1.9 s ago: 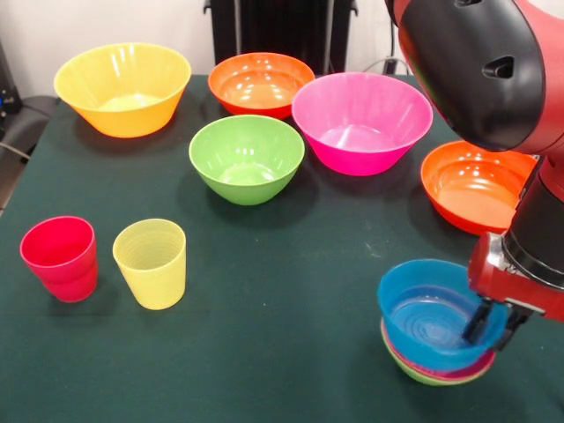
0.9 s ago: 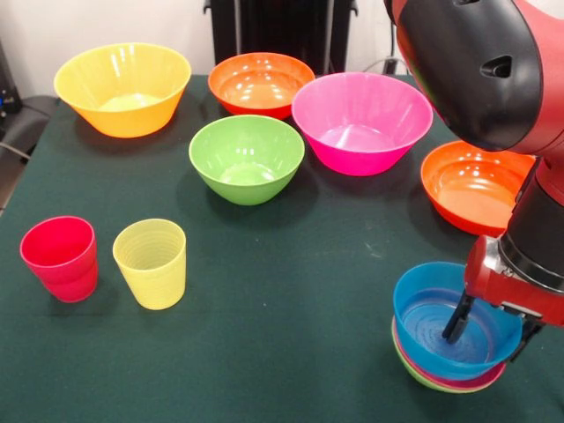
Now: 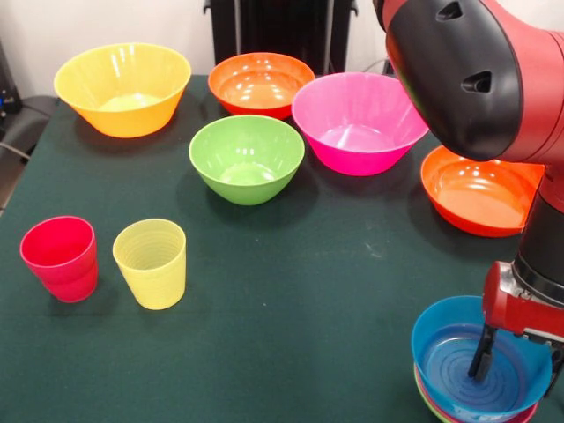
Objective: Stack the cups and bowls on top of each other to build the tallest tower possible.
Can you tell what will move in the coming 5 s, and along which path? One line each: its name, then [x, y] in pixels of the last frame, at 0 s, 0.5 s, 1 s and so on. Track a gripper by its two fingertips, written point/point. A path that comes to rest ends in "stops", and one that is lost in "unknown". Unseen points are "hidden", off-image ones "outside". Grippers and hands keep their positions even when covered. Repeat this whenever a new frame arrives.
blue bowl: [481, 360] [480, 359] [479, 359] [478, 360] [477, 360] [468, 358] [461, 357] [458, 356] [455, 355] [445, 348] [433, 341]
small pink bowl: [476, 382] [476, 381] [475, 380] [474, 382] [473, 382] [466, 378] [460, 374] [458, 374] [454, 371] [446, 365] [434, 358]
small green bowl: [474, 387] [474, 386] [473, 385] [472, 387] [472, 387] [464, 383] [458, 380] [457, 378] [452, 375] [444, 370] [432, 363]
gripper: [536, 396]/[490, 382] [535, 395]/[489, 381] [534, 392]/[488, 378] [532, 388]/[487, 374] [530, 387]/[485, 372] [529, 385]/[487, 371] [513, 377]/[513, 377] [512, 376]/[512, 376] [507, 374]/[507, 374] [497, 367]/[497, 367] [489, 364]/[489, 364]

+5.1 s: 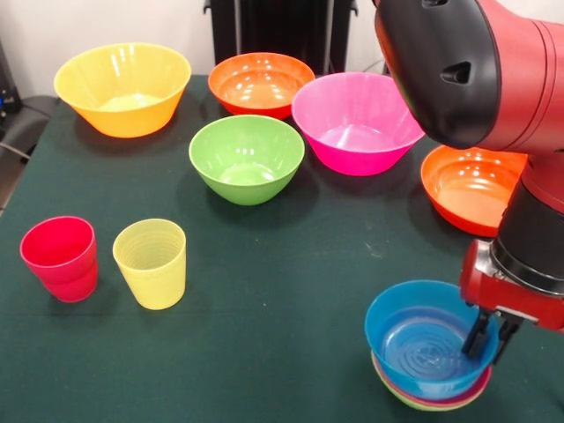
blue bowl: [431, 339] [409, 318] [389, 301] [372, 286] [359, 278] [354, 274] [356, 272] [363, 272] [368, 273] stops
small pink bowl: [432, 356] [410, 336] [390, 319] [372, 304] [359, 295] [354, 292] [354, 289] [359, 289] [362, 290] stops
small green bowl: [430, 361] [408, 341] [389, 325] [371, 310] [357, 302] [352, 299] [353, 296] [358, 296] [361, 297] stops
gripper: [484, 361]/[484, 361] [459, 343]/[459, 343] [439, 330]/[439, 330] [418, 316]/[418, 316] [403, 308]/[403, 308] [397, 304]/[397, 304] [397, 300]/[397, 300] [403, 302]/[403, 302] [407, 303]/[407, 303] stops

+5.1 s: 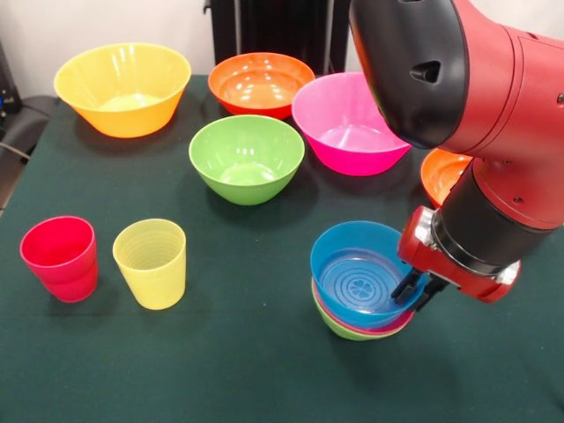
blue bowl: [369, 274] [376, 275] [386, 276] [386, 276] [381, 276] [370, 275] [361, 273] [353, 272] [359, 273] [375, 275] [395, 279]
small pink bowl: [364, 291] [369, 292] [375, 293] [375, 293] [372, 293] [364, 292] [358, 290] [353, 289] [357, 290] [375, 293] [397, 298]
small green bowl: [362, 297] [366, 298] [373, 299] [373, 299] [370, 299] [362, 298] [357, 297] [352, 296] [356, 297] [374, 300] [396, 306]
gripper: [407, 306]/[407, 306] [409, 307]/[404, 305] [420, 314]/[387, 297] [421, 314]/[388, 297] [418, 311]/[385, 294] [410, 307]/[376, 291] [403, 308]/[369, 293] [397, 302]/[362, 287] [401, 303]/[366, 289] [419, 307]/[383, 294] [447, 310]/[409, 298]

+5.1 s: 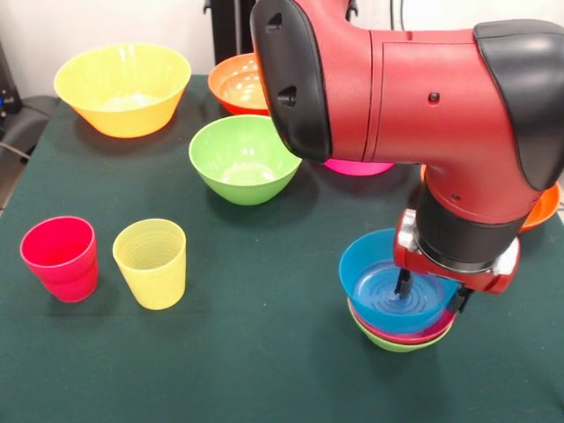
blue bowl: [399, 280] [396, 279] [394, 280] [397, 281] [401, 282] [403, 288] [410, 295] [412, 296] [412, 296] [412, 296] [413, 290]
gripper: [450, 310]/[412, 299] [449, 305]/[410, 294] [446, 308]/[407, 298] [453, 308]/[413, 300] [455, 308]/[416, 300] [460, 306]/[420, 297] [472, 298]/[429, 290] [480, 294]/[435, 285] [485, 294]/[439, 286] [494, 323]/[448, 315] [490, 342]/[444, 334]

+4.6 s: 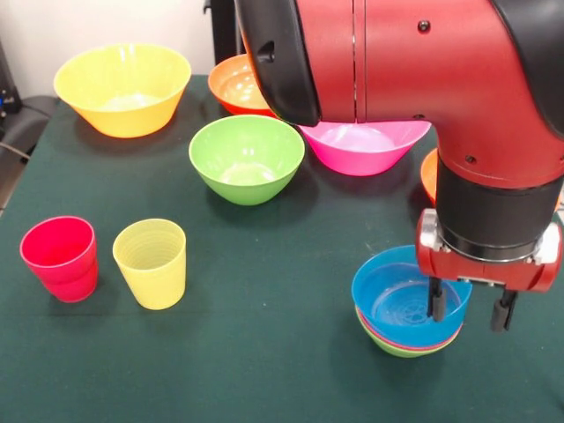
blue bowl: [412, 296] [413, 289] [411, 280] [409, 277] [410, 277] [410, 277] [410, 277] [406, 276] [400, 274] stops
small pink bowl: [409, 308] [407, 301] [405, 294] [404, 291] [404, 291] [404, 291] [404, 291] [400, 289] [395, 287] stops
small green bowl: [408, 313] [405, 307] [403, 301] [402, 298] [402, 298] [402, 298] [402, 298] [398, 296] [393, 293] stops
gripper: [495, 329]/[448, 321] [488, 344]/[442, 336] [479, 339]/[436, 331] [479, 337]/[436, 328] [483, 315]/[441, 308] [483, 295]/[441, 287] [455, 272]/[416, 264] [412, 274]/[376, 266] [403, 281]/[367, 273] [415, 286]/[379, 279] [418, 285]/[382, 278]

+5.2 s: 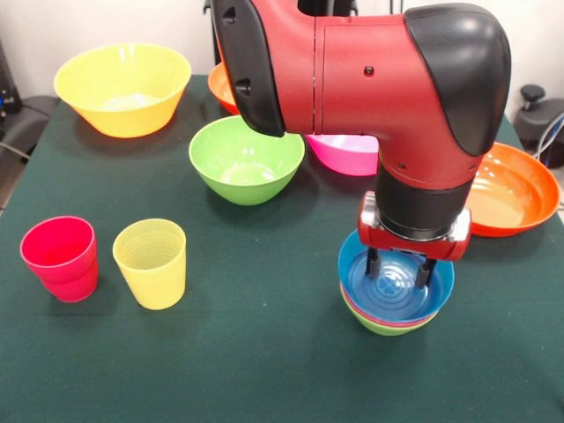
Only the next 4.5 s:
blue bowl: [396, 271] [396, 271] [396, 271] [396, 271] [397, 272] [397, 274] [398, 281] [400, 291] stops
small pink bowl: [392, 285] [392, 285] [392, 285] [392, 285] [392, 286] [393, 287] [395, 295] [396, 305] stops
small green bowl: [390, 292] [390, 292] [390, 292] [390, 292] [391, 293] [392, 294] [394, 302] [395, 311] stops
gripper: [418, 285]/[382, 278] [419, 286]/[383, 279] [420, 287]/[384, 280] [421, 289]/[385, 282] [422, 291]/[385, 284] [422, 291]/[385, 284] [425, 303]/[388, 297] [427, 310]/[389, 304] [427, 311]/[390, 304] [427, 303]/[390, 296]

